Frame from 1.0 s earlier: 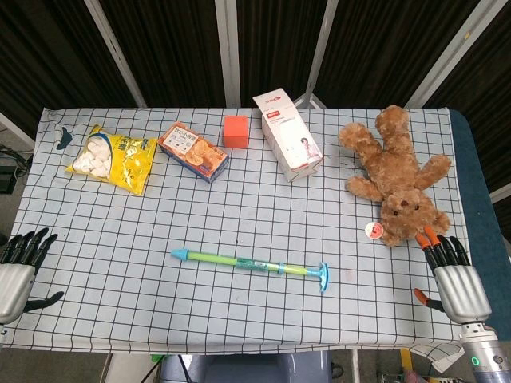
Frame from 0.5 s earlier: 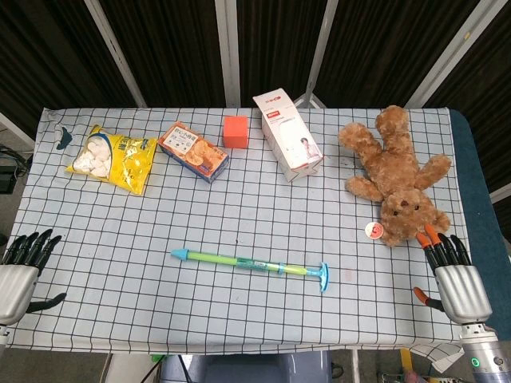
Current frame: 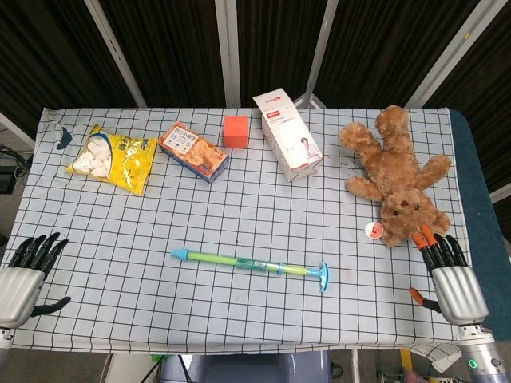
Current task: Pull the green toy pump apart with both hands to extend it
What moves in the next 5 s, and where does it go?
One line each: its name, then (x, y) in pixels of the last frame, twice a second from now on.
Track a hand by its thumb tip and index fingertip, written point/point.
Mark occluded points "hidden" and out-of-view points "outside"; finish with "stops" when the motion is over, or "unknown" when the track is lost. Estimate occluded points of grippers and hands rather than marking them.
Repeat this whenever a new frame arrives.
left robot hand: (70, 298)/(68, 240) (67, 298)/(64, 240) (66, 298)/(63, 240) (69, 299)/(66, 240) (70, 299)/(66, 240) (71, 299)/(67, 240) (74, 298)/(71, 239) (103, 284)/(106, 227) (148, 266)/(153, 233) (178, 261)/(182, 238) (193, 262)/(197, 242)
right robot hand: (410, 289)/(414, 234) (364, 283)/(360, 252) (329, 287)/(324, 259) (311, 286)/(307, 264) (308, 280)/(305, 264) (309, 280)/(310, 269) (310, 277)/(311, 266) (312, 275)/(312, 264) stops

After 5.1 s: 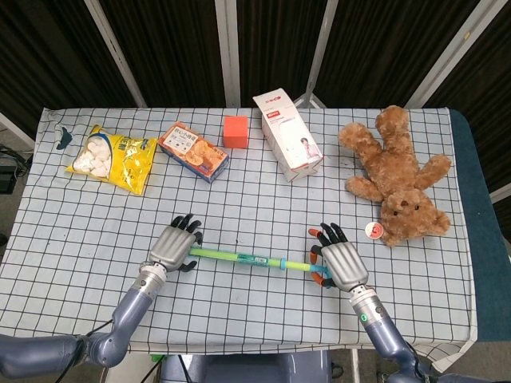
green and blue toy pump: (253, 260) (253, 261) (252, 261) (250, 259) (248, 253) (248, 248) (251, 245) (254, 244) (254, 243) (252, 239) (252, 239)
left robot hand: (196, 263)/(200, 243) (198, 261)/(199, 249) (193, 263)/(194, 250) (181, 262)/(180, 250) (165, 256)/(164, 243) (151, 251)/(150, 238) (147, 251)/(146, 238) (146, 251)/(144, 238) (146, 256)/(147, 233) (145, 268)/(152, 219) (104, 287)/(103, 231)
right robot hand: (312, 274)/(313, 263) (313, 273)/(313, 262) (315, 270)/(316, 260) (322, 266)/(323, 256) (334, 262)/(336, 252) (347, 257)/(349, 247) (355, 253)/(357, 243) (362, 250)/(364, 241) (369, 251)/(371, 232) (378, 254)/(381, 210) (387, 272)/(391, 218)

